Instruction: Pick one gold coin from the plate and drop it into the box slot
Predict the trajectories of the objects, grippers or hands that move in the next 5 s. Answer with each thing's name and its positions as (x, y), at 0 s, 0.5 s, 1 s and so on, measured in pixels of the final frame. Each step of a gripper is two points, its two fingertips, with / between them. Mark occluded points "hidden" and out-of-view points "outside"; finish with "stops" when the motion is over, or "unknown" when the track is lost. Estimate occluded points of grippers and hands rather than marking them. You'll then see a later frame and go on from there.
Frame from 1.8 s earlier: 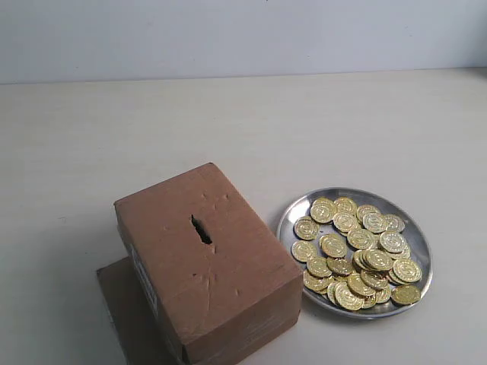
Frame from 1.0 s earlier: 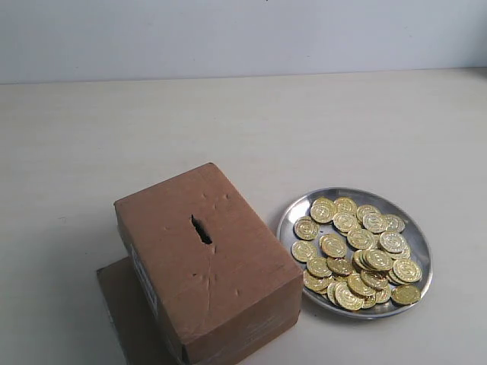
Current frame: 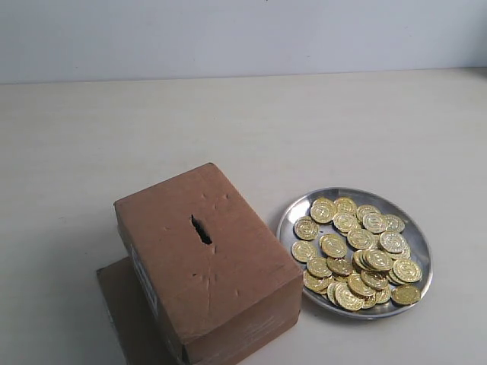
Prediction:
robot's left gripper: outside outside (25, 344)/(25, 345) (22, 322)/(23, 323) stops
robot's right gripper: outside (431, 111)/(431, 111) (340, 210)/(367, 198) (356, 246)/(398, 226) (356, 271)/(393, 252) (352, 275)/(388, 255) (358, 276)/(391, 255) (361, 275)/(388, 256) (364, 273)/(385, 258) (351, 274)/(379, 256) (351, 274)/(379, 257)

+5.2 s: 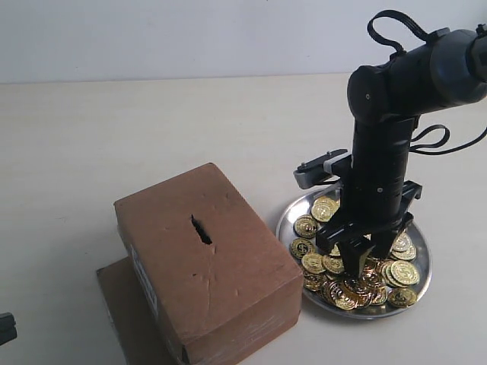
gold coin: (373, 258) (371, 257) (371, 257) (371, 257) (371, 257) (372, 253) (371, 246) (371, 243) (376, 249) (377, 255) (378, 254)
robot's right gripper: (351, 275)/(379, 257) (347, 272)/(376, 255) (351, 270)/(379, 252) (354, 266)/(380, 250) (353, 271)/(379, 255) (355, 274)/(380, 258) (356, 272)/(379, 258) (352, 263)/(373, 250) (352, 264)/(374, 250) (367, 258)/(381, 248) (365, 260)/(386, 245)

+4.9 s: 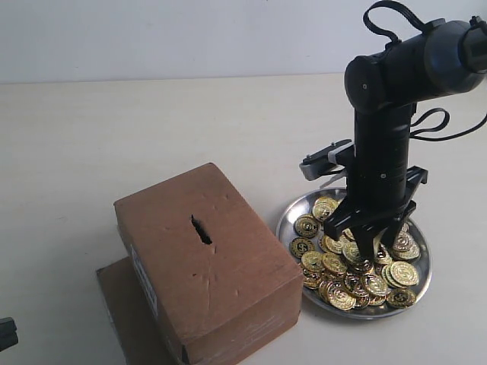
gold coin: (378, 254) (379, 255) (378, 258) (378, 257) (378, 253) (339, 213) (268, 184) (216, 204) (205, 223) (207, 228) hidden
robot's left gripper: (24, 327)/(24, 328) (24, 327)/(24, 328) (24, 327)/(24, 328) (24, 327)/(24, 328) (24, 327)/(24, 328) (24, 328)/(25, 329) (21, 327)/(21, 328) (18, 326)/(19, 327) (11, 325)/(12, 326) stops
robot's right gripper: (366, 259)/(386, 245) (365, 265)/(387, 251) (359, 272)/(381, 258) (361, 271)/(378, 261) (372, 249)/(373, 249) (365, 222)/(365, 221) (268, 159)/(269, 159) (214, 210)/(215, 210) (198, 214)/(199, 213) (202, 218)/(206, 217) (184, 161)/(203, 152)

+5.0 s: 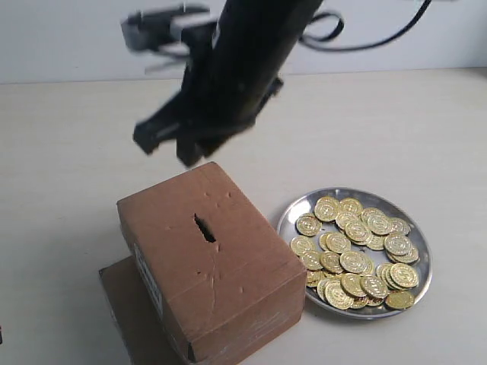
robot's left gripper: (10, 325)/(11, 326) (10, 324)/(10, 324) outside (0, 245)/(1, 245) (20, 275)/(21, 275) (20, 275)/(21, 275) outside outside stops
robot's right gripper: (184, 161)/(203, 152) outside (435, 192)/(435, 191) (412, 246)/(413, 245) (415, 252)/(415, 252) (416, 251)/(416, 251) (483, 197)/(484, 197) outside outside outside outside

